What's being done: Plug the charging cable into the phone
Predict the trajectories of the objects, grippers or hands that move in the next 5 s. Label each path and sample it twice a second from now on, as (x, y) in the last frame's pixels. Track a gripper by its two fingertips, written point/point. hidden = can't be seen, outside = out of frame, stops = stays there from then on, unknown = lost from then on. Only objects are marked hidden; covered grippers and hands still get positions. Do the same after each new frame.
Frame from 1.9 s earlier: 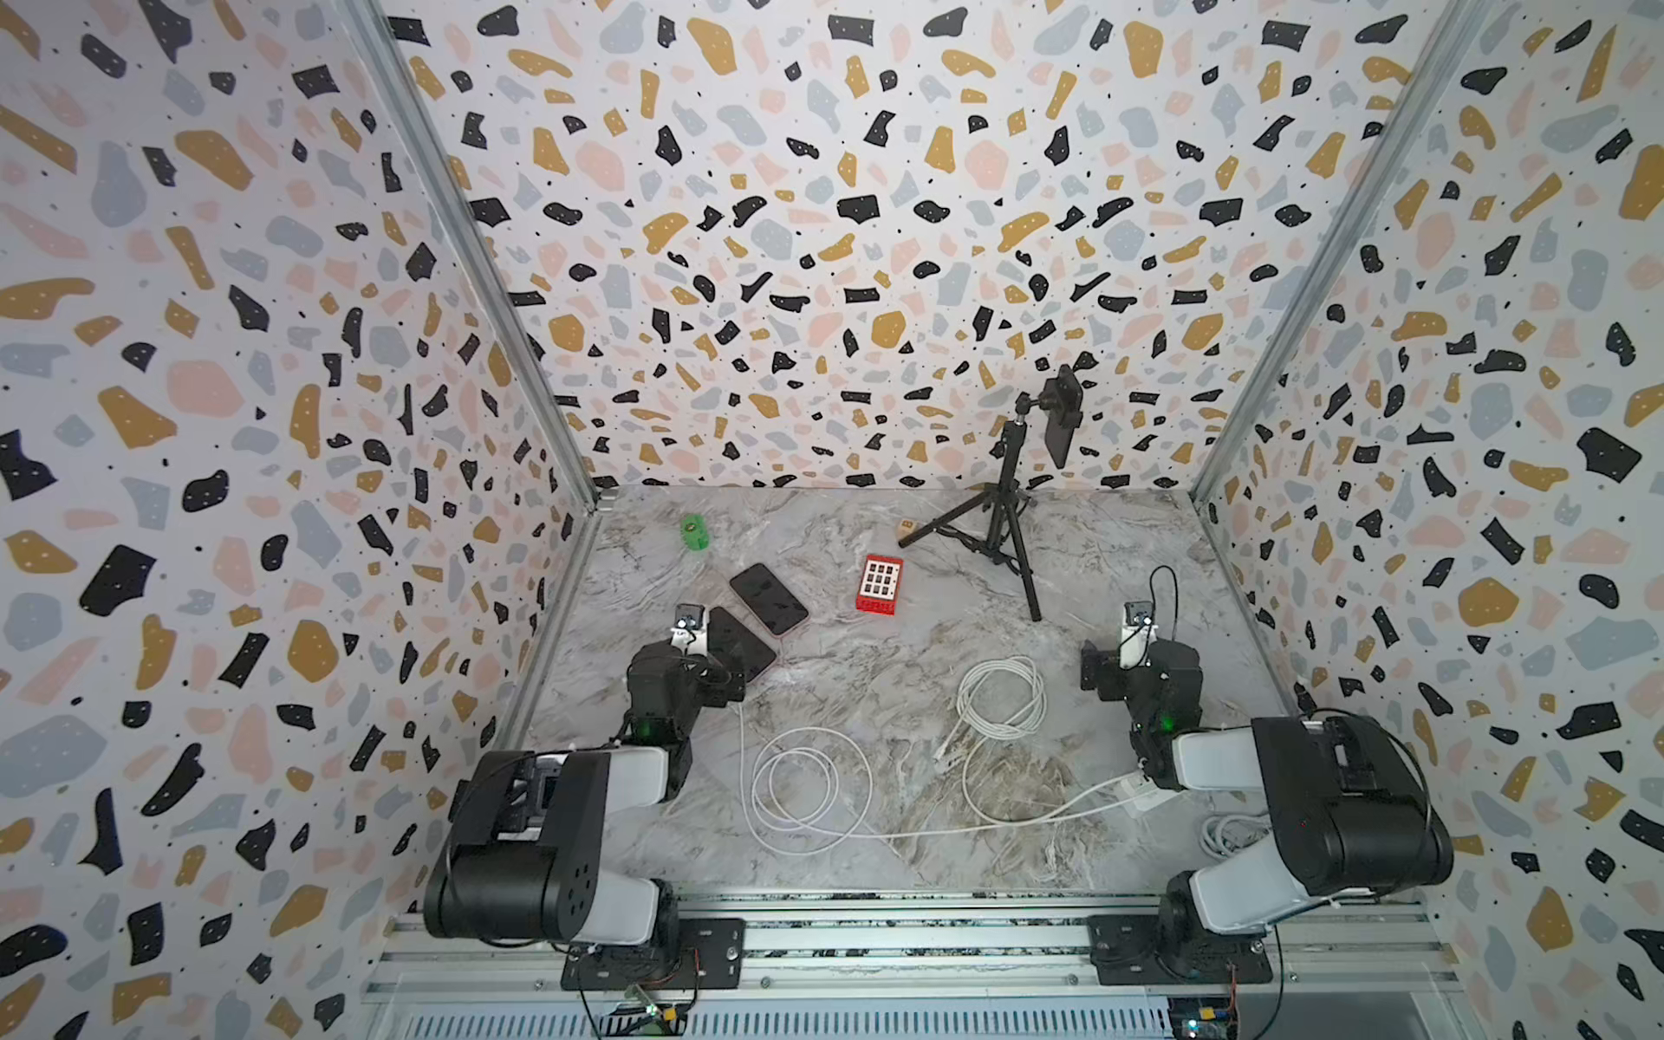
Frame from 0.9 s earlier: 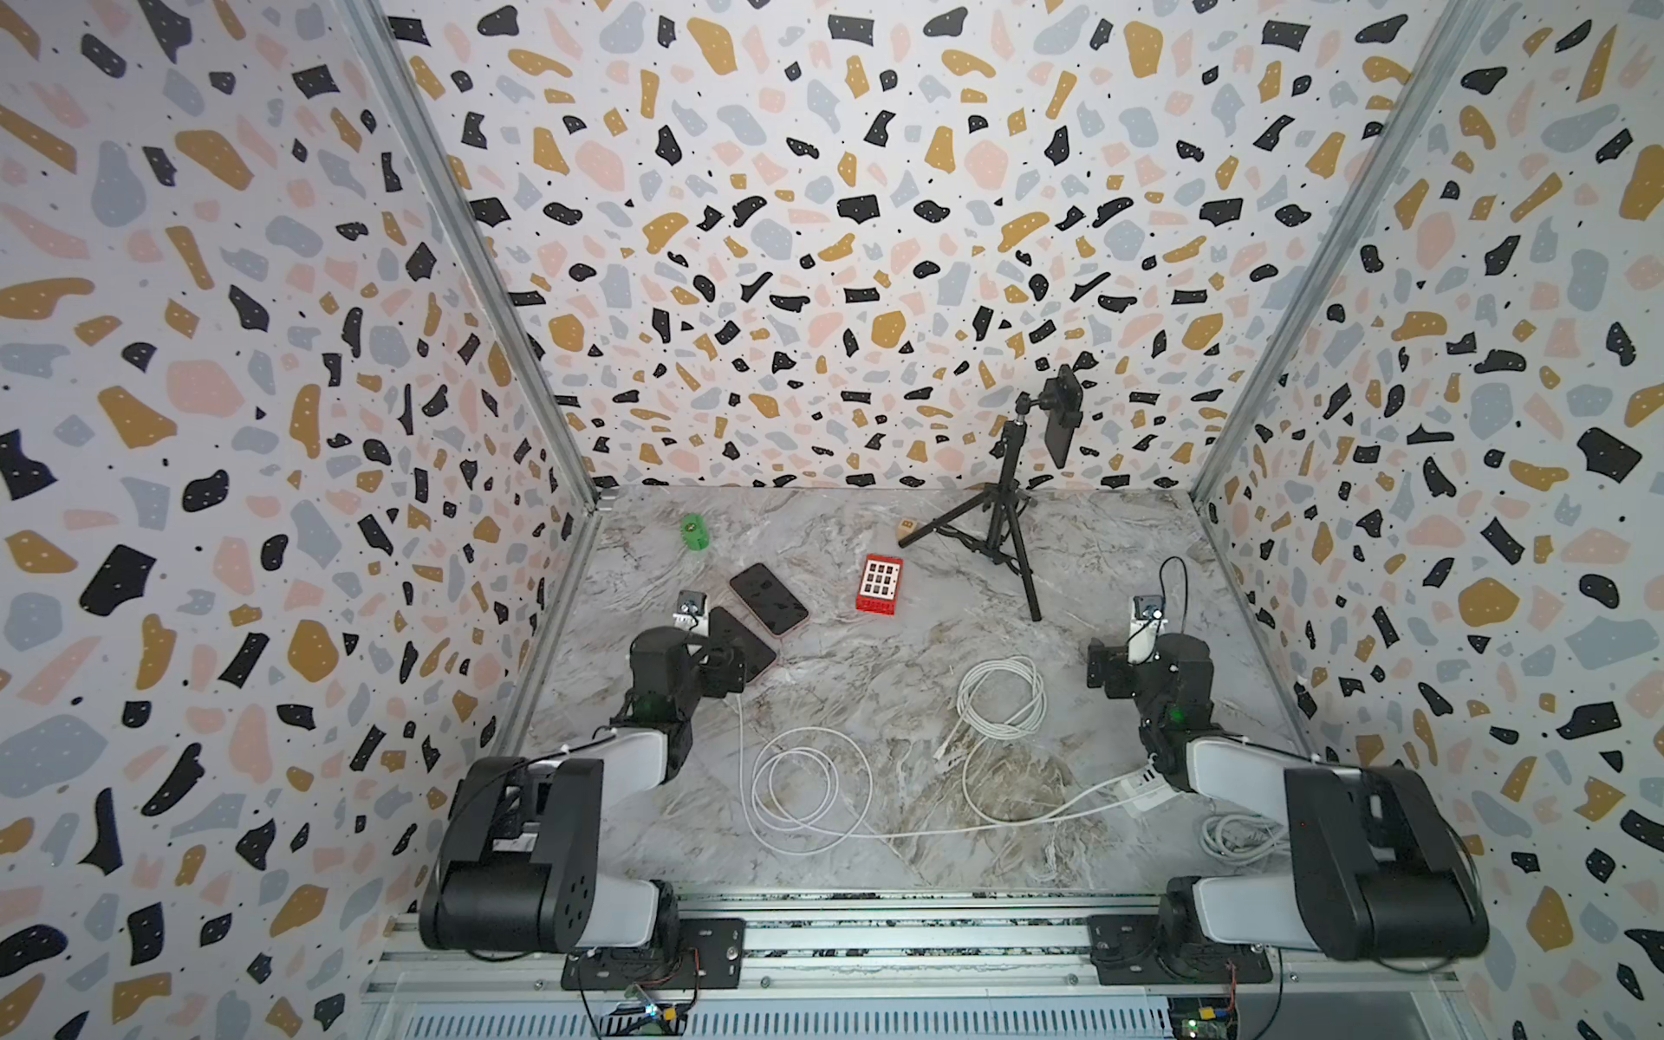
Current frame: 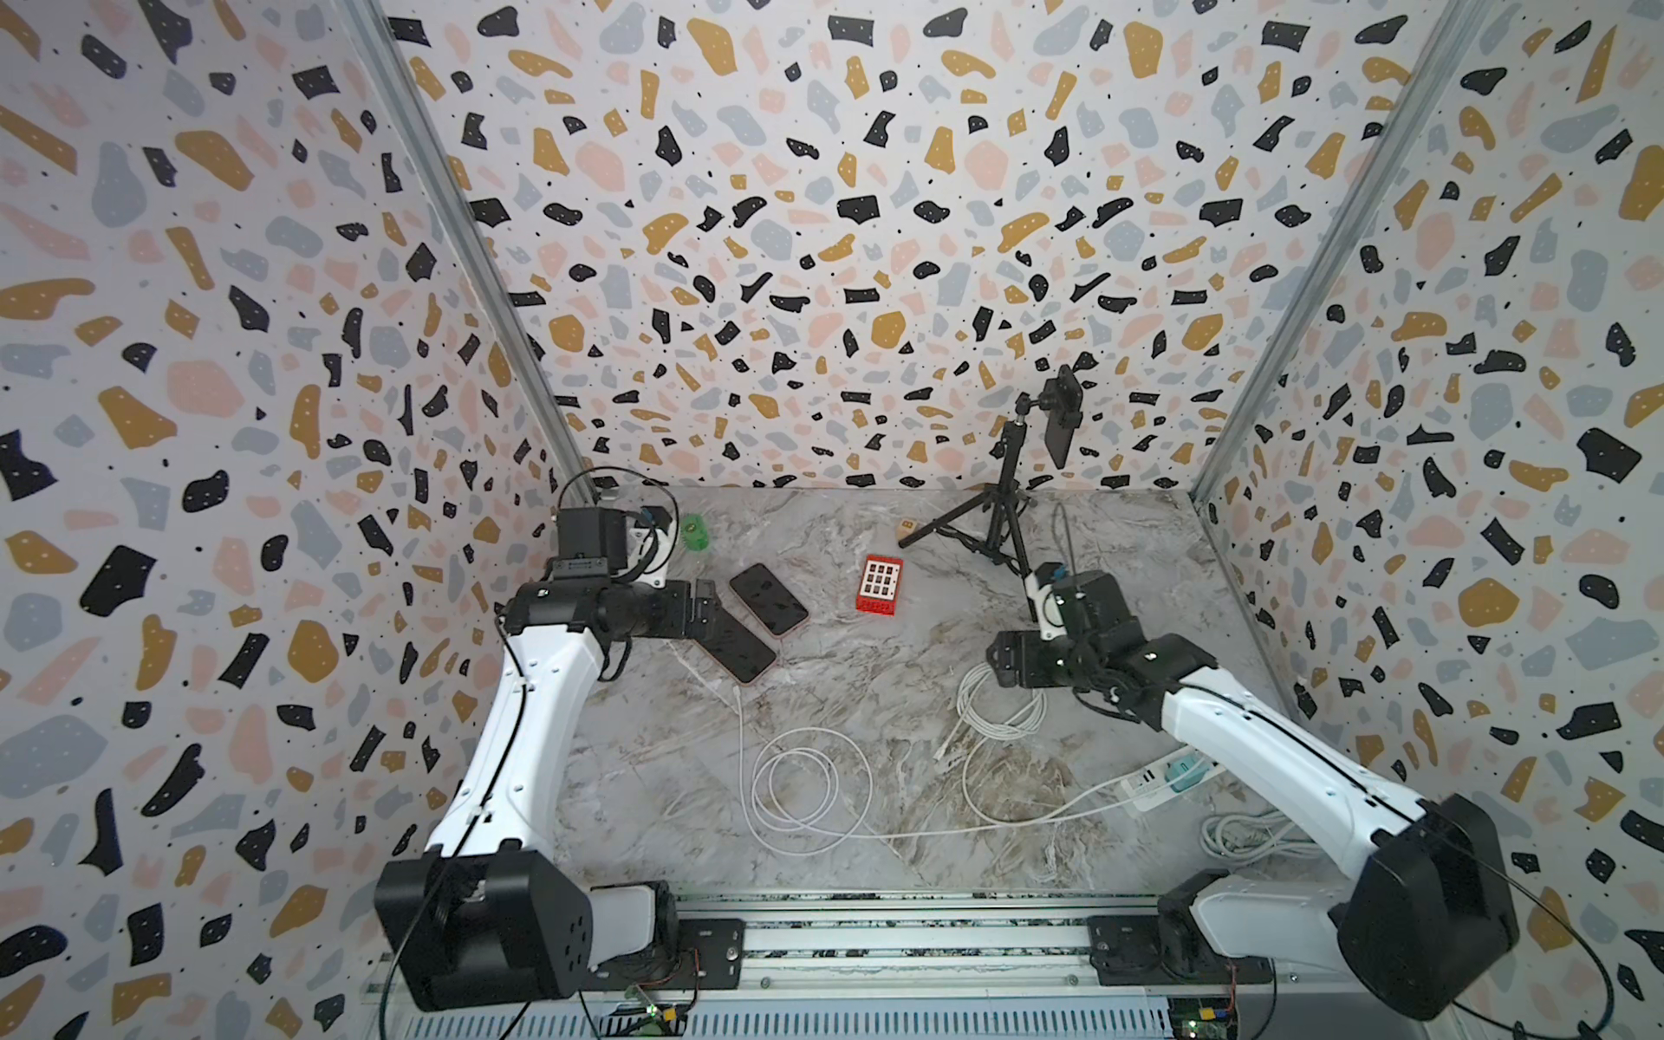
loosely coiled white cable: (835, 790) (835, 790) (835, 790) (835, 790) (838, 792) (859, 797) stops
left gripper: (715, 595)/(712, 632) (686, 614)/(692, 653) (651, 626)/(663, 665) (629, 629)/(644, 668) (626, 629)/(641, 668) (640, 633)/(663, 666) (685, 635)/(709, 665) (731, 660)/(741, 679) (742, 661)/(749, 679) (749, 666)/(755, 679) (758, 668)/(761, 679)
right gripper: (996, 640)/(993, 676) (835, 681)/(853, 720) (736, 698)/(760, 743) (702, 700)/(732, 745) (703, 699)/(732, 746) (735, 707)/(762, 746) (768, 715)/(794, 746) (777, 715)/(801, 744) (777, 709)/(801, 738) (790, 685)/(819, 714) (787, 678)/(807, 706)

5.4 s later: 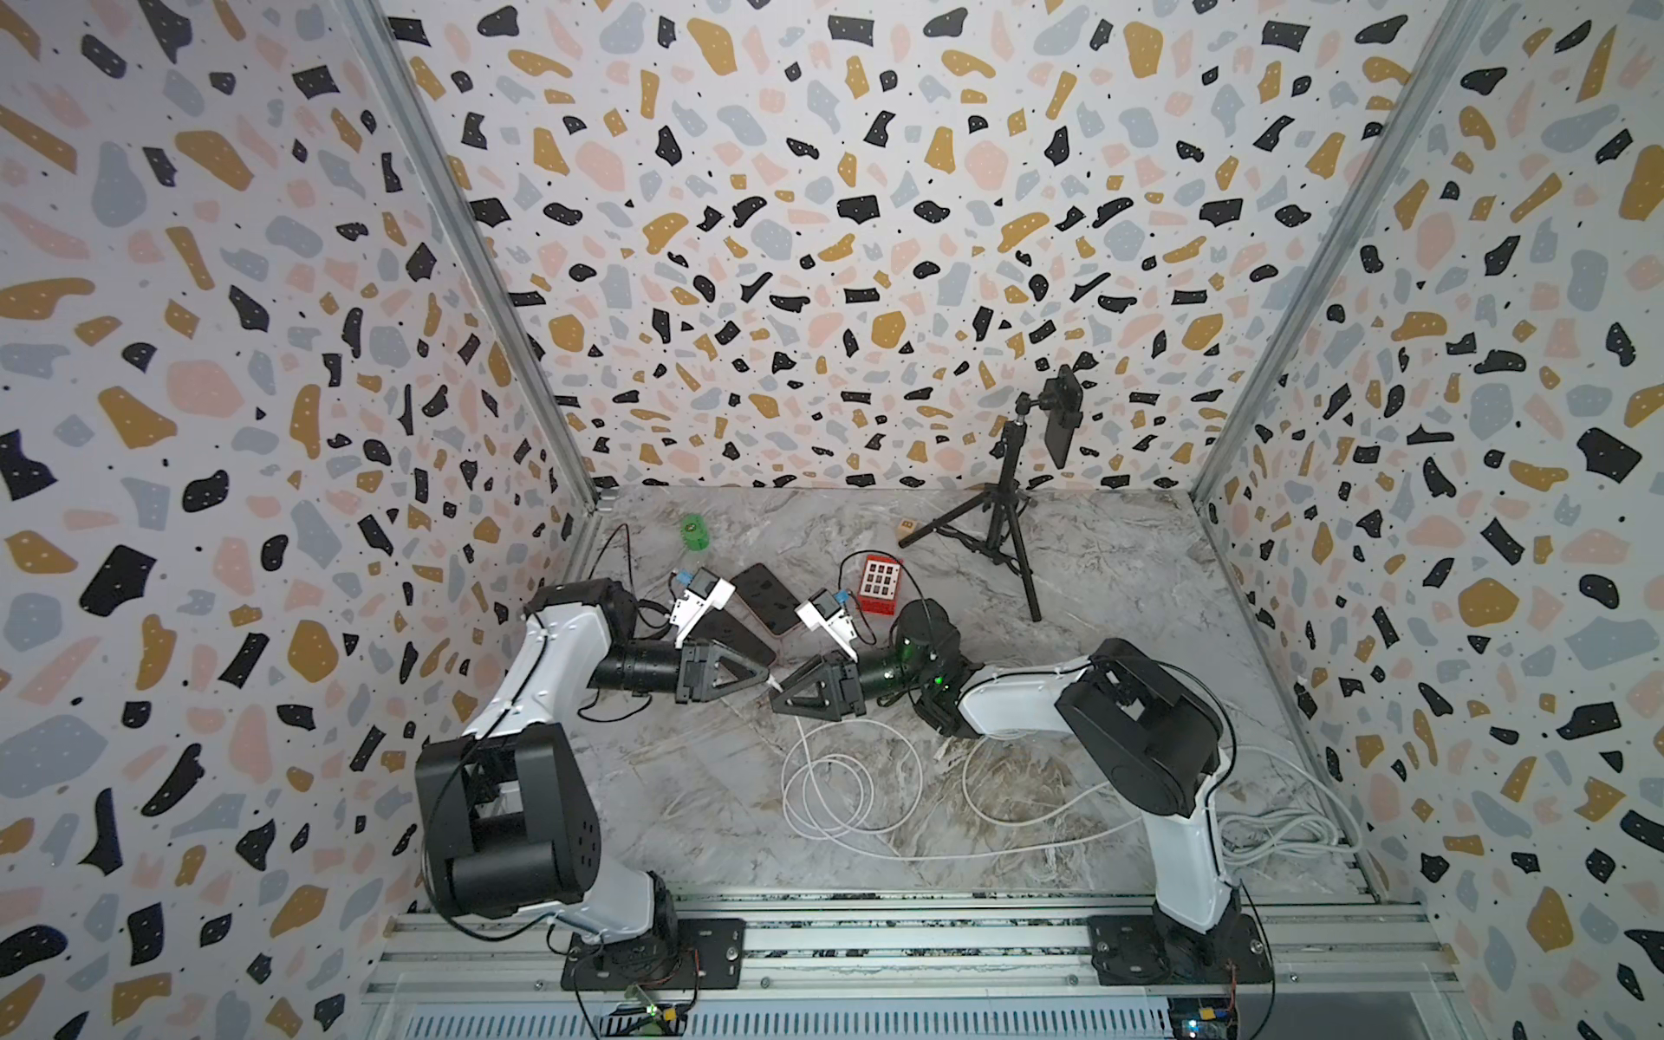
left gripper: (767, 668)/(767, 679) (768, 668)/(767, 680) (763, 653)/(758, 670) (755, 621)/(741, 651) (775, 620)/(722, 658) (778, 619)/(700, 663) (771, 619)/(694, 666) (770, 619)/(694, 666) (762, 624)/(692, 673) (752, 627)/(692, 673) (746, 629)/(695, 673)
right gripper: (775, 681)/(780, 707) (773, 683)/(777, 700) (779, 682)/(783, 692) (817, 667)/(821, 677) (854, 660)/(858, 670) (862, 667)/(867, 677) (862, 672)/(867, 683) (854, 669)/(859, 679) (845, 678)/(851, 688) (834, 677)/(839, 687) (813, 686)/(818, 697)

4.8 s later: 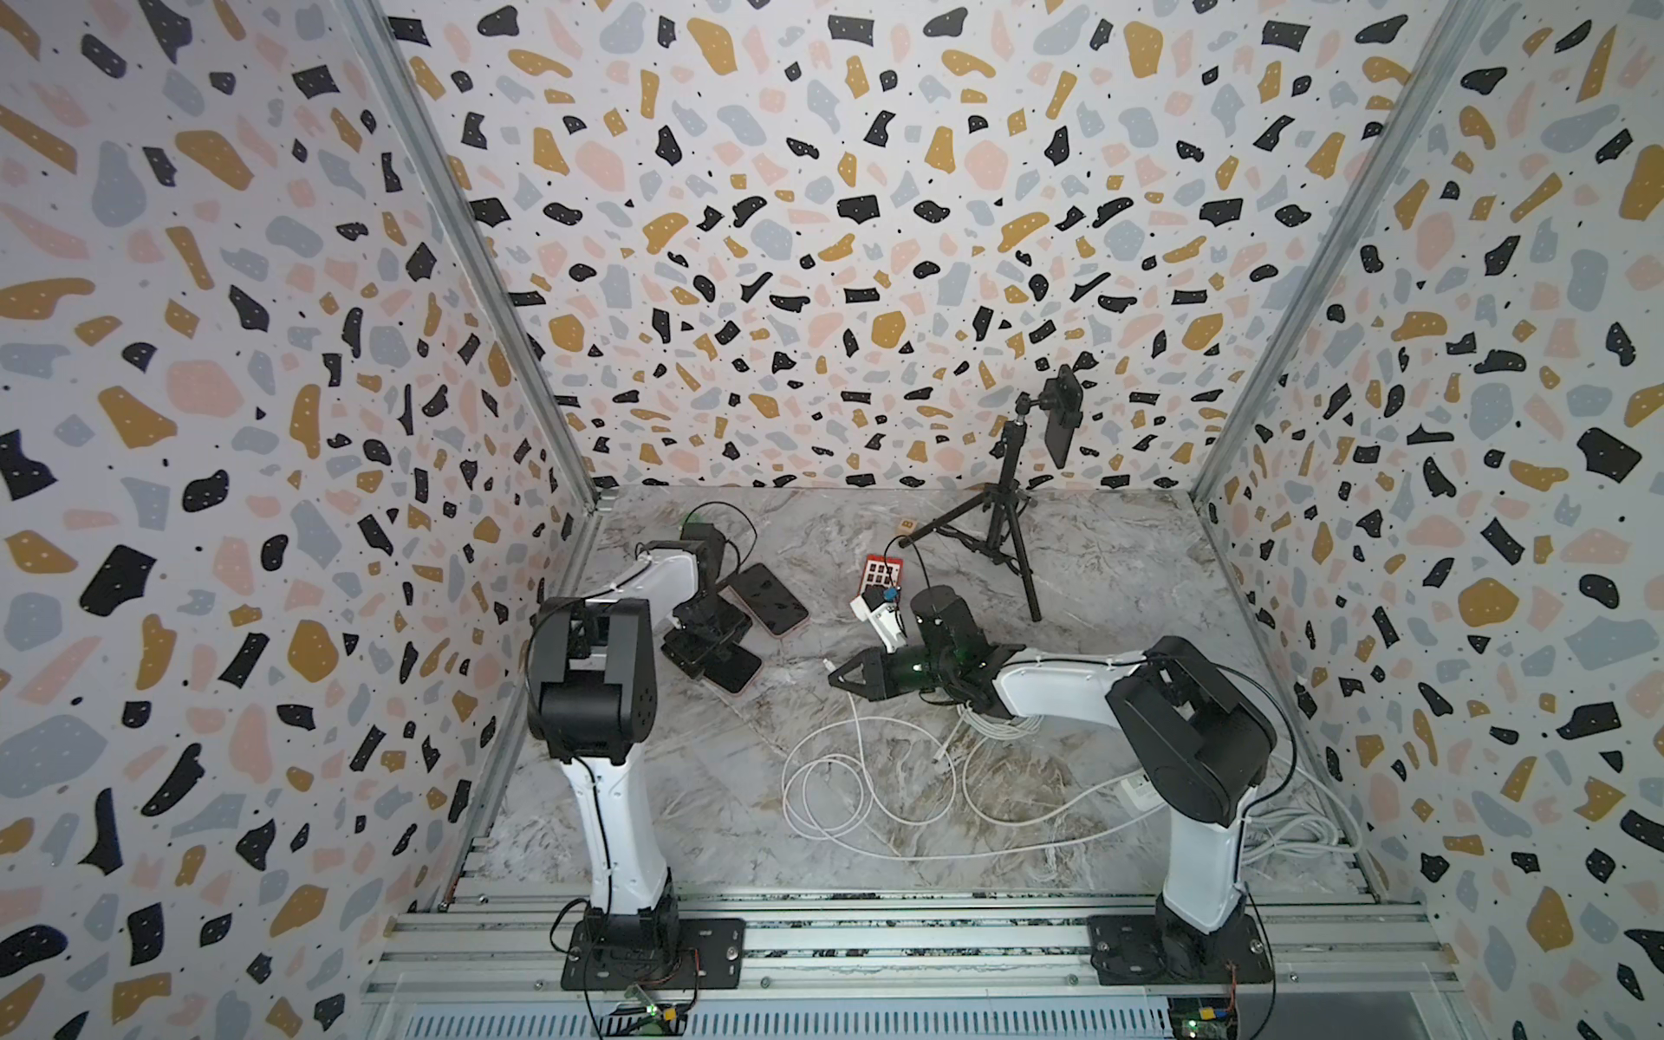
right gripper: (827, 676)/(832, 686) (793, 702)/(798, 712) (777, 699)/(783, 707) (775, 697)/(780, 705) (772, 697)/(778, 705) (773, 698)/(779, 707) (774, 699)/(779, 709) (770, 697)/(775, 705) (772, 697)/(780, 707) (772, 673)/(785, 694) (755, 666)/(768, 692)

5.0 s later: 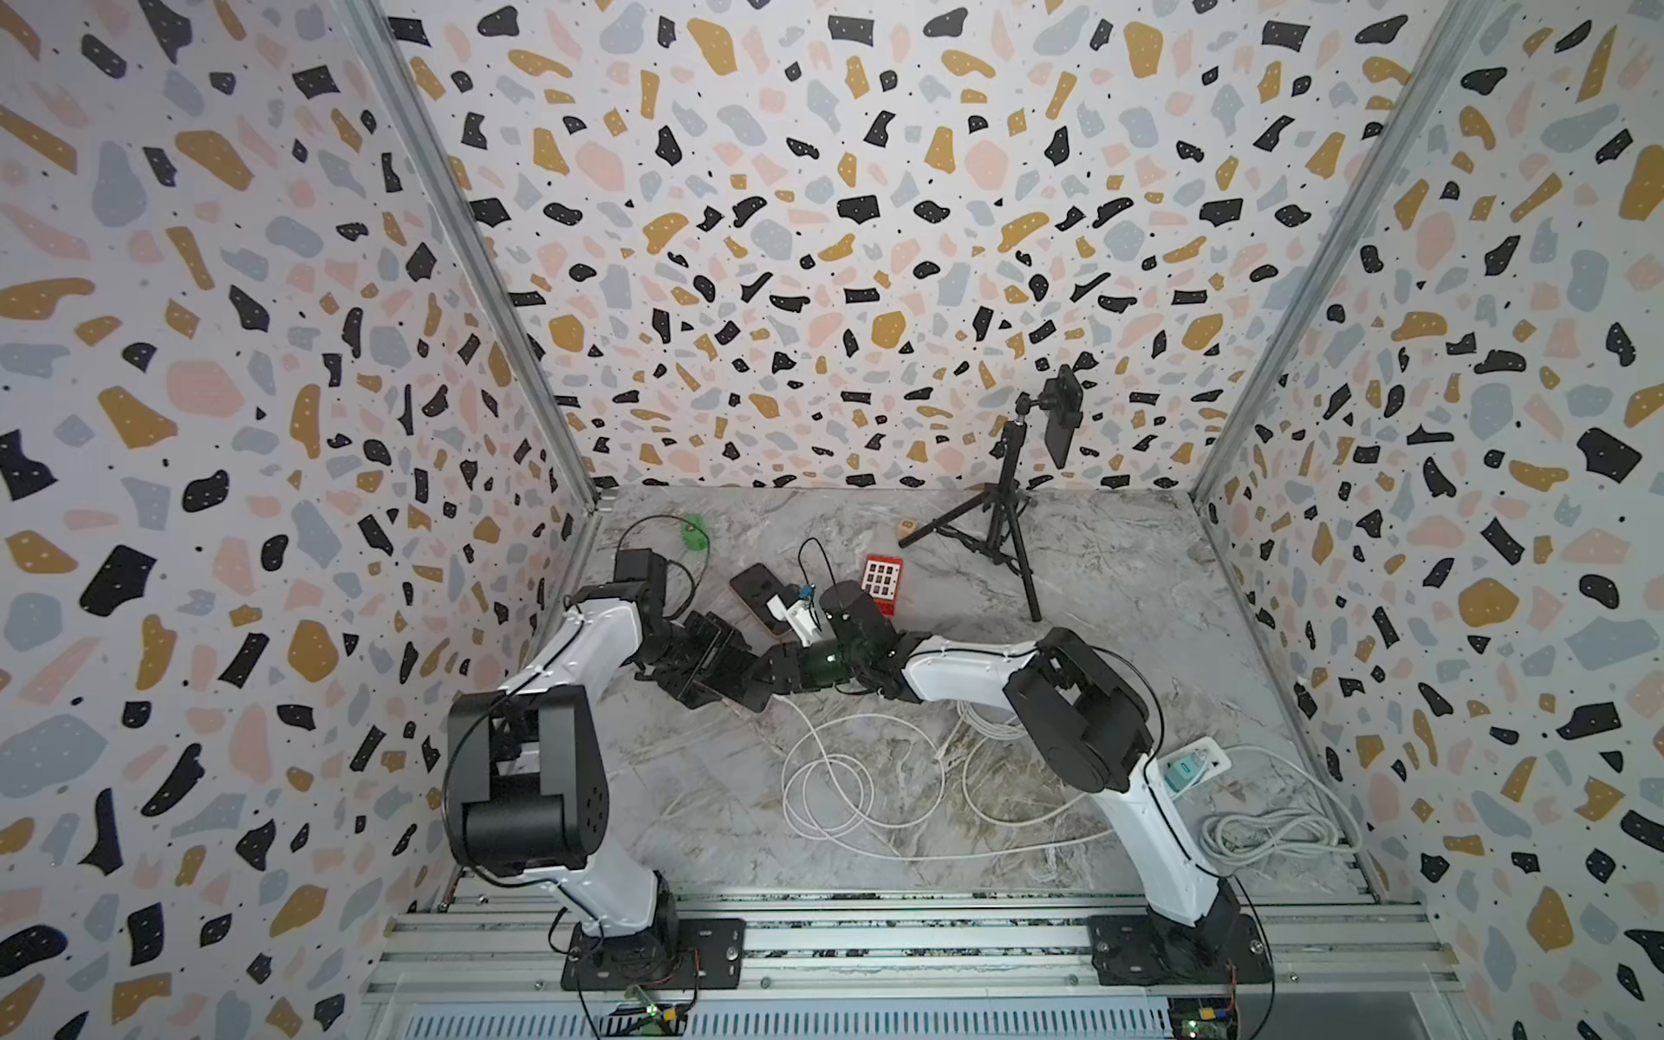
black phone: (741, 676) (744, 676) (754, 692) (753, 667) (708, 688) (715, 703) (741, 697) stops
left gripper: (741, 645)/(699, 702) (741, 642)/(699, 702) (731, 619)/(694, 697) (705, 601)/(675, 675) (671, 612)/(640, 682) (662, 615)/(629, 686) (657, 611)/(617, 683) (678, 611)/(630, 675) (743, 611)/(697, 652) (787, 611)/(751, 644) (796, 618)/(770, 646)
right gripper: (754, 666)/(767, 692) (751, 666)/(764, 689) (780, 684)/(788, 707) (772, 669)/(775, 693) (731, 687)/(737, 713) (738, 695)/(748, 721) (772, 673)/(783, 702) (772, 671)/(787, 700) (861, 687)/(892, 718) (928, 741)/(950, 770) (935, 743)/(951, 764)

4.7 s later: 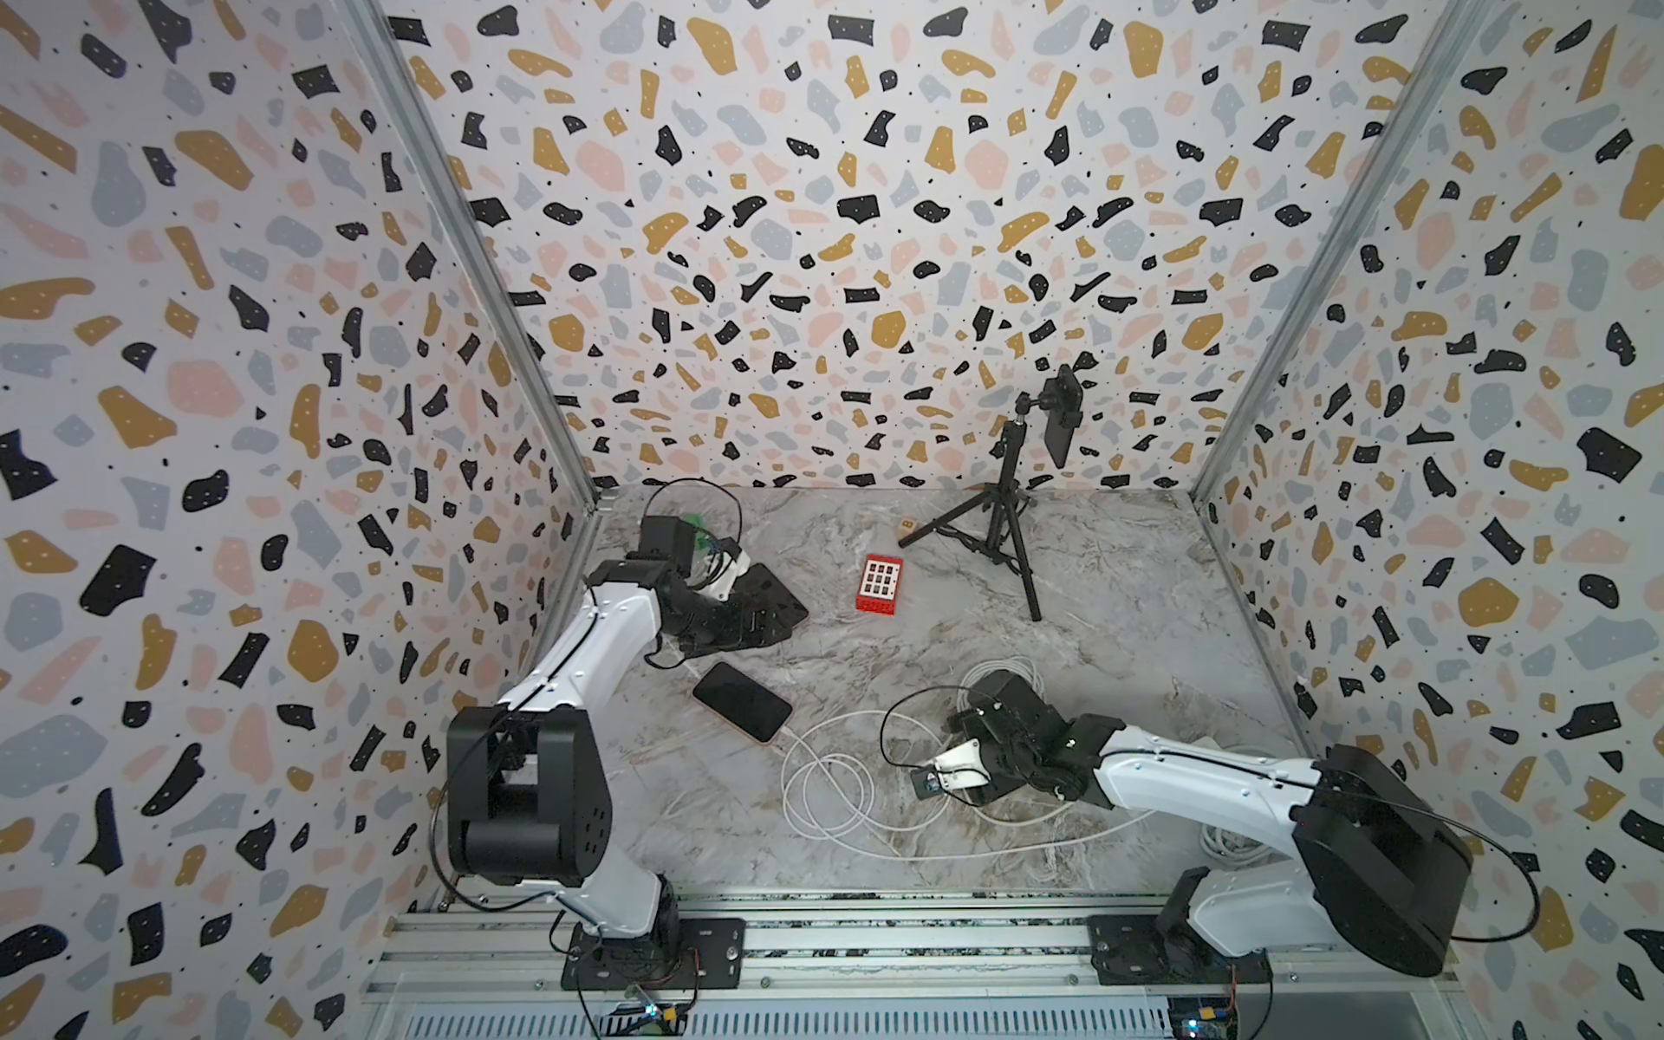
tightly coiled white cable: (1004, 725) (1001, 728) (986, 741) (972, 766) (962, 776) (958, 779) (955, 780) (954, 780) (952, 775) (960, 764) (974, 757)
left gripper: (796, 611)/(762, 642) (796, 621)/(775, 647) (832, 613)/(797, 639) (875, 671)/(834, 689) (901, 688)/(880, 700) (913, 672)/(903, 680) (921, 662)/(914, 669) (926, 658)/(920, 666) (926, 645)/(919, 653) (903, 617)/(889, 636) (848, 592)/(815, 625)
right gripper: (939, 751)/(959, 780) (933, 738)/(946, 757) (933, 686)/(946, 698) (917, 688)/(926, 699) (906, 690)/(914, 700) (903, 689)/(911, 699) (915, 683)/(917, 701) (923, 676)/(918, 699) (914, 667)/(911, 682) (911, 652)/(913, 662) (921, 653)/(926, 664)

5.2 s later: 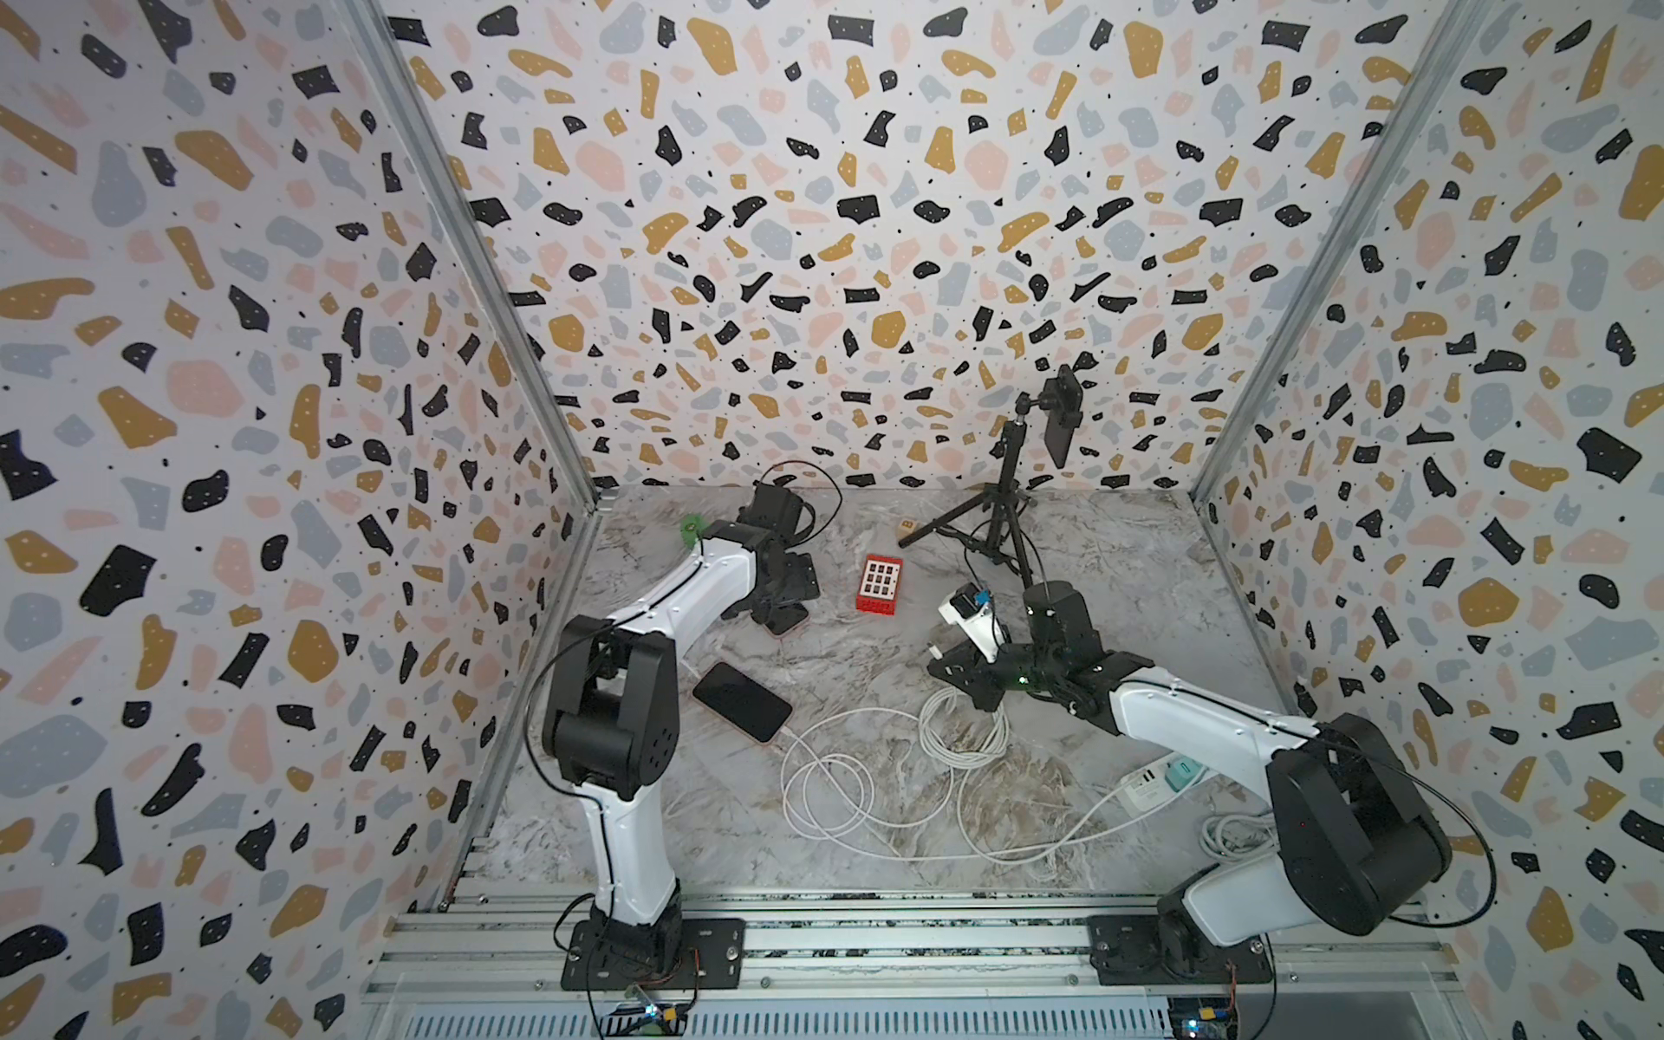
black phone with pink edge: (770, 598) (770, 598) (770, 598) (771, 604) (787, 608) (802, 612) (810, 614) (816, 614) stops
left gripper: (816, 588)/(772, 624) (818, 576)/(753, 616) (812, 579)/(740, 618) (802, 587)/(746, 620) (812, 591)/(761, 630) (821, 594)/(776, 641) (827, 593)/(783, 646) stops
right gripper: (928, 663)/(933, 673) (924, 669)/(929, 679) (914, 677)/(920, 688) (899, 677)/(904, 688) (873, 677)/(878, 688) (853, 676)/(858, 687) (842, 670)/(847, 681) stops

